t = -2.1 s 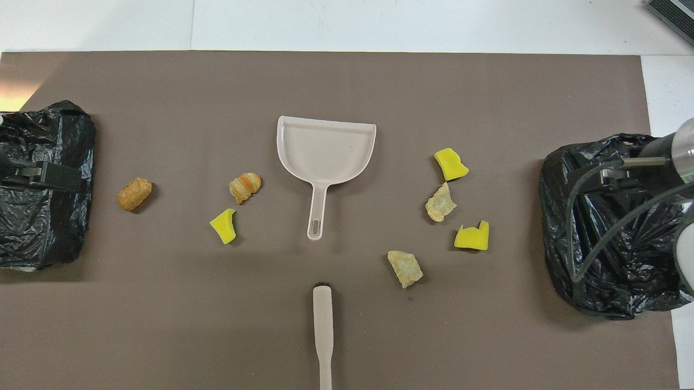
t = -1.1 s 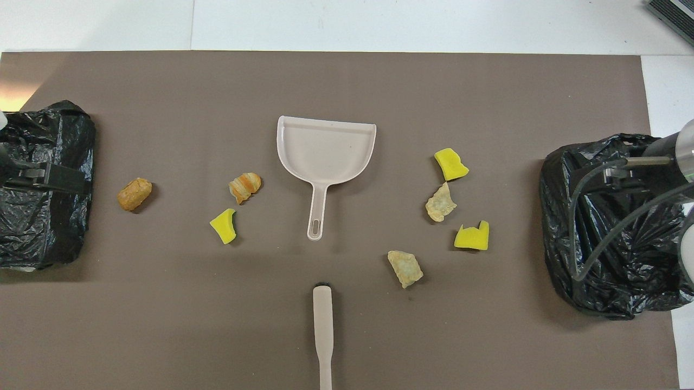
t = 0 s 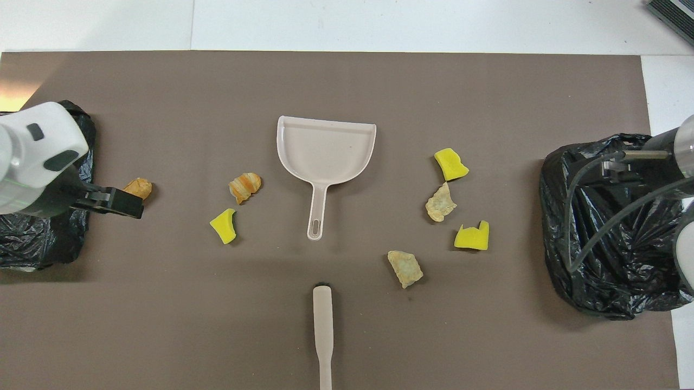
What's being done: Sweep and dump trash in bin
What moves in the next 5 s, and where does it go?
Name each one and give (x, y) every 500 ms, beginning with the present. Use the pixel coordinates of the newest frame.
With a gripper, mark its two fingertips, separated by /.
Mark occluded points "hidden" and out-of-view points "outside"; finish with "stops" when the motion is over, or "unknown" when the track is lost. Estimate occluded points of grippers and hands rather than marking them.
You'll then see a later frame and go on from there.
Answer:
beige hand brush: (324, 348) (324, 348) (324, 348) (324, 348) (324, 348) (324, 347) (311, 342) (255, 327) (194, 283) (162, 250) (92, 206)
robot's left gripper: (137, 211)/(83, 204) (229, 251)/(180, 243) (305, 306)/(260, 300) (350, 369)/(308, 362) (343, 378)/(311, 374) (336, 374)/(319, 373) (323, 370)/(311, 369) (269, 360)/(255, 362) (196, 296)/(183, 298) (147, 248)/(134, 250) (100, 224)/(87, 227)
robot's right gripper: (633, 186)/(572, 182) (617, 179)/(556, 176) (539, 160)/(485, 157) (437, 157)/(392, 148) (356, 175)/(316, 168) (337, 183)/(297, 178) (330, 183)/(304, 180) (337, 181)/(301, 177) (337, 192)/(301, 188) (332, 195)/(307, 192) (327, 193)/(314, 191)

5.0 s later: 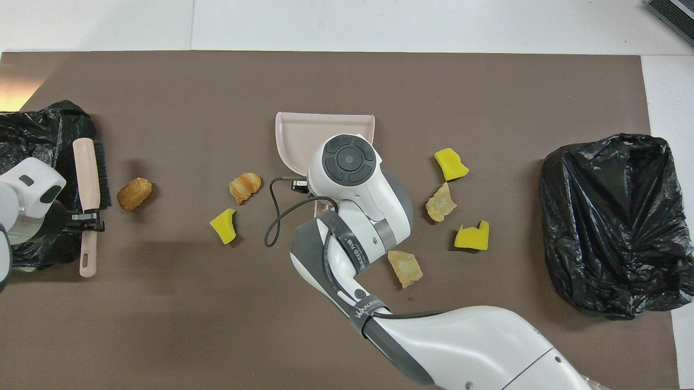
beige dustpan: (324, 158) (336, 146) (356, 163) (376, 181) (376, 188) (371, 191) (355, 193) (350, 193) (349, 202) stops
beige hand brush: (88, 204) (99, 217) (142, 218) (187, 219) (190, 217) (181, 216) (211, 223) (250, 229) (281, 220) (292, 218) (285, 236)
brown nugget: (134, 194) (134, 194) (175, 198) (219, 202) (228, 203) (228, 203) (232, 203) (269, 206) (299, 196) (320, 190) (333, 186)
orange striped pastry piece: (245, 186) (245, 186) (247, 185) (249, 184) (249, 184) (249, 184) (250, 184) (267, 176) (288, 167) (296, 166) (301, 164)
yellow sponge wedge: (224, 225) (224, 225) (229, 229) (234, 232) (235, 233) (235, 233) (237, 233) (259, 243) (265, 245) stops
robot's left gripper: (98, 225)/(85, 227) (117, 240)/(105, 241) (180, 235)/(169, 236) (215, 237)/(204, 240) (178, 228)/(167, 233) (207, 236)/(196, 240) (230, 241)/(220, 244) (269, 243)/(259, 246) (312, 233)/(301, 236) (318, 231)/(307, 235) (291, 254)/(282, 263)
robot's right gripper: (328, 192)/(315, 191) (366, 174)/(354, 178) (402, 177)/(393, 187) (414, 184)/(410, 196) (414, 177)/(414, 190) (401, 182)/(402, 195) (392, 181)/(392, 194) (390, 184)/(389, 197) (388, 194)/(388, 207) stops

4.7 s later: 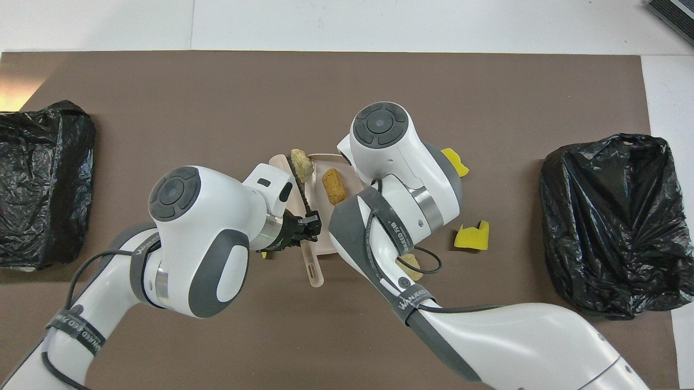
beige dustpan: (349, 203) (349, 203) (349, 203) (349, 203) (349, 203) (351, 202) (351, 202) (351, 202) (355, 201) (391, 182) (459, 183)
beige hand brush: (298, 218) (274, 251) (266, 268) (301, 239) (316, 232) (262, 195) (275, 198) (294, 209) (269, 197) (217, 172) (204, 168)
brown nugget: (334, 186) (332, 185) (332, 185) (341, 184) (351, 182) (354, 181) (355, 181) (356, 181) (359, 180) (400, 169) (472, 172)
orange striped pastry piece: (301, 165) (301, 164) (300, 164) (300, 163) (299, 164) (299, 165) (313, 166) (326, 168) (332, 167) (373, 149) (443, 149)
yellow sponge wedge: (266, 245) (266, 245) (266, 242) (311, 198) (329, 188) (326, 184) (330, 183) (333, 188) (336, 192) (375, 175) (446, 177)
robot's left gripper: (309, 235)/(299, 242) (280, 283)/(271, 293) (286, 273)/(277, 279) (312, 246)/(301, 249) (320, 238)/(309, 241) (265, 207)/(254, 210) (294, 221)/(283, 221) (311, 233)/(300, 233) (266, 208)/(255, 210) (219, 187)/(207, 189) (208, 182)/(196, 184)
robot's right gripper: (388, 194)/(388, 207) (387, 192)/(387, 205) (387, 193)/(387, 206) (387, 193)/(387, 206) (388, 192)/(388, 205) (389, 192)/(389, 205) (390, 192)/(389, 205) (390, 192)/(390, 205) (398, 188)/(398, 201) (437, 175)/(436, 188) (517, 175)/(516, 189)

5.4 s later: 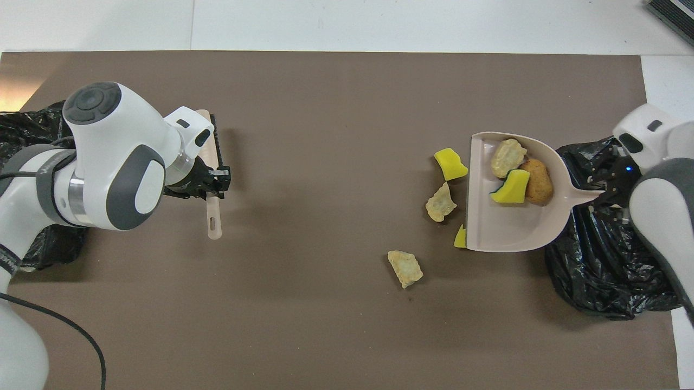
beige dustpan: (524, 193) (629, 226) (658, 231) (659, 225) (660, 226) (689, 215) (617, 181) (547, 155) (466, 149) (365, 149) (317, 152)
beige hand brush: (209, 172) (267, 241) (280, 287) (282, 301) stops
brown nugget: (538, 181) (639, 210) (672, 213) (645, 211) (597, 217) (602, 224) (602, 224) (602, 224) hidden (602, 224) (602, 224)
orange striped pastry piece: (507, 157) (609, 190) (633, 195) (614, 189) (589, 187) (597, 193) (597, 193) (597, 193) hidden (597, 193) (597, 193)
yellow sponge wedge: (512, 187) (616, 221) (644, 226) (620, 225) (586, 232) (587, 234) (587, 234) (587, 234) hidden (587, 234) (587, 234)
robot's left gripper: (229, 195)/(217, 198) (284, 271)/(272, 273) (293, 319)/(281, 322) (295, 304)/(271, 310) (263, 233)/(220, 244) (227, 179)/(183, 188) (160, 151)/(115, 168) (117, 158)/(73, 180) (100, 154)/(50, 161) (66, 161)/(10, 165) (67, 166)/(7, 165)
robot's right gripper: (599, 195)/(599, 210) outside outside outside outside outside outside (587, 187)/(574, 199) (470, 182)/(455, 187) (366, 179)/(352, 180) (317, 183)/(303, 184)

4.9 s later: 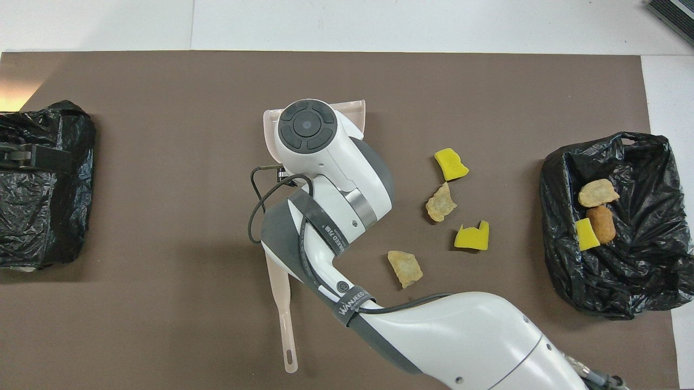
beige dustpan: (318, 152) (314, 153) (279, 167) (275, 172) stops
robot's left gripper: (66, 166)/(6, 166) (57, 166)/outside (82, 174)/(22, 172) (92, 184)/(33, 180) (96, 187)/(37, 182) (95, 185)/(36, 180) (99, 180)/(40, 175) (163, 175)/(111, 165) (237, 165)/(192, 158) (282, 193)/(241, 188) (290, 221)/(256, 218)
robot's right gripper: (324, 183)/(310, 184) (291, 197)/(277, 197) (285, 200)/(271, 200) (281, 203)/(267, 203) (282, 201)/(262, 201) (283, 217)/(257, 218) (301, 284)/(258, 292) (309, 336)/(267, 346) (312, 343)/(273, 353) (308, 341)/(271, 351) (303, 343)/(277, 350)

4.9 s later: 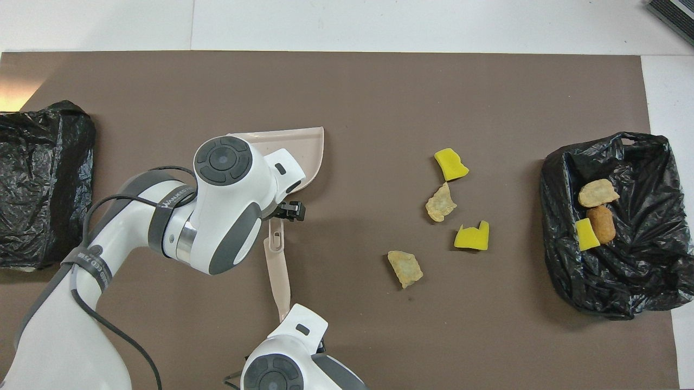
beige dustpan: (274, 175) (275, 177) (275, 177) (278, 178) (276, 177) (273, 169) (262, 185) (251, 201) (250, 205) (259, 198) (264, 194)
beige hand brush: (282, 301) (281, 301) (293, 301) (353, 291) (419, 282) (497, 253) (472, 243) (445, 234) (439, 213) (453, 182) (461, 163)
yellow sponge piece: (451, 164) (451, 164) (451, 164) (451, 164) (451, 164) (451, 164) (449, 162) (447, 161) (444, 159) (439, 156) (437, 155)
notched yellow sponge piece: (473, 236) (473, 236) (473, 236) (473, 236) (473, 236) (473, 236) (448, 223) (422, 209) (414, 191) (422, 169) (427, 156)
pale pastry scrap: (440, 203) (440, 203) (440, 203) (440, 203) (440, 203) (440, 203) (428, 195) (416, 187) (407, 177) (402, 164) (399, 157)
robot's left gripper: (292, 218)/(253, 213) (280, 224)/(266, 225) (286, 219)/(263, 219) (282, 221)/(268, 221) (281, 221)/(267, 221) (272, 204)/(258, 204) (225, 196)/(210, 193) (197, 226)/(185, 216) (189, 252)/(182, 240) (202, 233)/(195, 221) (211, 226)/(204, 214)
robot's right gripper: (304, 342)/(275, 350) (295, 347)/(284, 350) (313, 350)/(300, 352) (383, 350)/(370, 351) (451, 317)/(437, 314) (499, 305)/(487, 302) (491, 312)/(479, 309) (446, 284)/(434, 282) (434, 258)/(422, 257) (463, 216)/(450, 216) (482, 203)/(471, 205)

